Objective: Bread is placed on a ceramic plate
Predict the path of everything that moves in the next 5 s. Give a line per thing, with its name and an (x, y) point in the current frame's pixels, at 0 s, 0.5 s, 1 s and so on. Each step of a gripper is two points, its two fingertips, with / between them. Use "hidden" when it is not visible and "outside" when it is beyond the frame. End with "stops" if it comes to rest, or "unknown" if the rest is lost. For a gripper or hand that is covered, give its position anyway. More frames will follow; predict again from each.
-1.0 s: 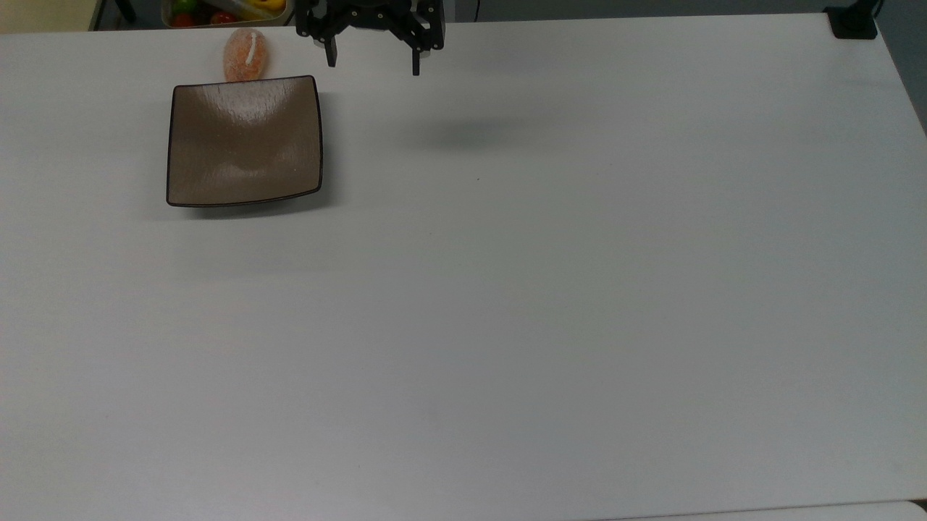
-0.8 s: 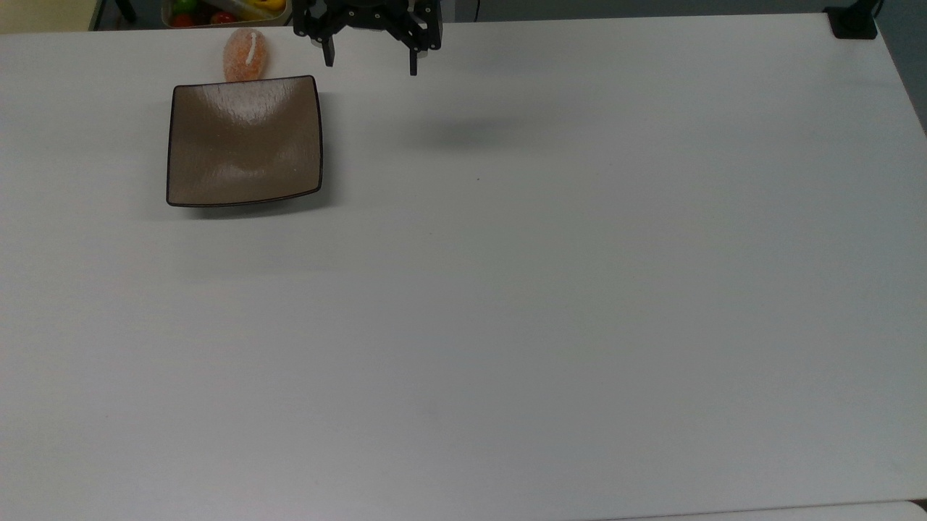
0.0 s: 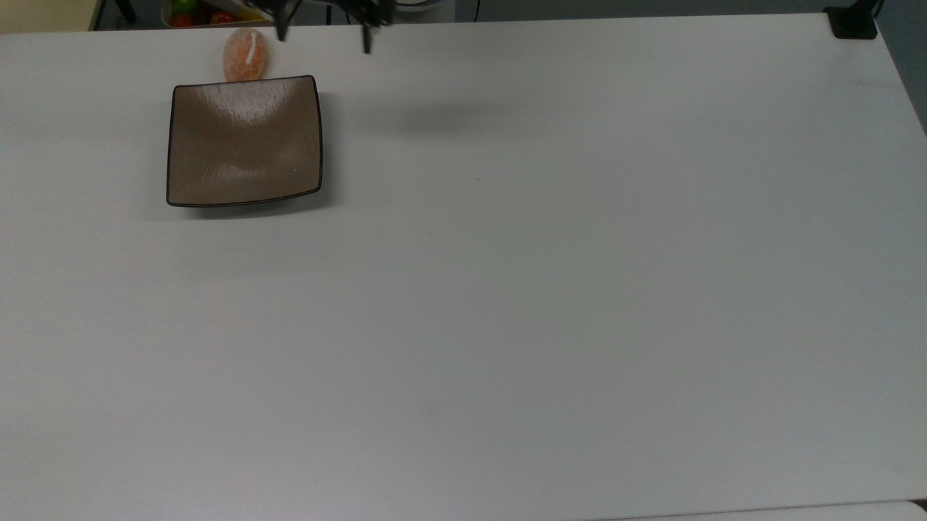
oval bread roll: (246, 56) (246, 56) (246, 56) (246, 56) (246, 56) (245, 57) (243, 59) (238, 59) (219, 44) (211, 53) (232, 110)
gripper: (288, 36)/(365, 47) outside outside (225, 8)/(283, 24) (219, 26)/(276, 40) (214, 38)/(270, 51) (219, 43)/(264, 53) (233, 47)/(244, 50) (211, 22)/(222, 24) (207, 36)/(218, 38) (237, 108)/(248, 111)

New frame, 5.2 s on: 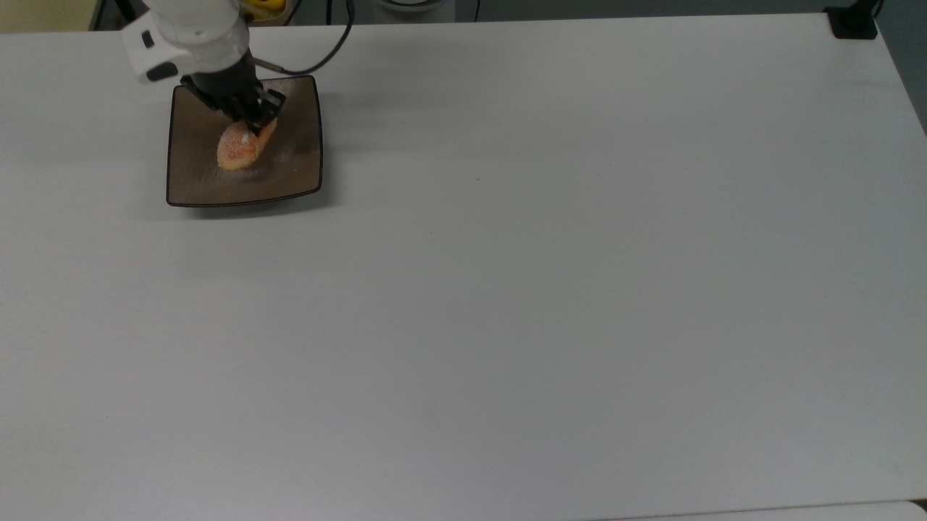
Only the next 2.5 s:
gripper: (245, 126)/(256, 130) (232, 126)/(271, 142) (213, 120)/(270, 144) (223, 87)/(290, 112) (301, 63)/(375, 81) (322, 55)/(397, 63)

